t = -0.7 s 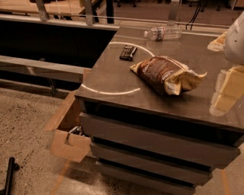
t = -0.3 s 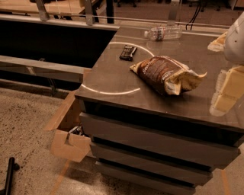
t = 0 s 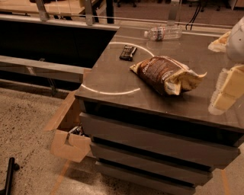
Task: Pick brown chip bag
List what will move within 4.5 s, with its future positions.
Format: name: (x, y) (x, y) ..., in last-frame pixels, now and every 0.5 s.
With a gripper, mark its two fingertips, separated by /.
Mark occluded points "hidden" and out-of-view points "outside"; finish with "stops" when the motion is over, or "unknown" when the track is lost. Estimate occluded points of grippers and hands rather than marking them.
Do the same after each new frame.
brown chip bag: (166, 75) (166, 75) (166, 75) (166, 75) (166, 75) (163, 73) (162, 72) (161, 70) (162, 63) (164, 54)
robot gripper: (210, 47)/(214, 111) (215, 60)/(208, 113) (212, 62)/(199, 108) (204, 60)/(189, 100) (197, 60)/(182, 96) (185, 66)/(176, 89) (178, 69)/(173, 83) (176, 70)/(173, 79) (177, 62)/(175, 69) (180, 51)/(177, 58)

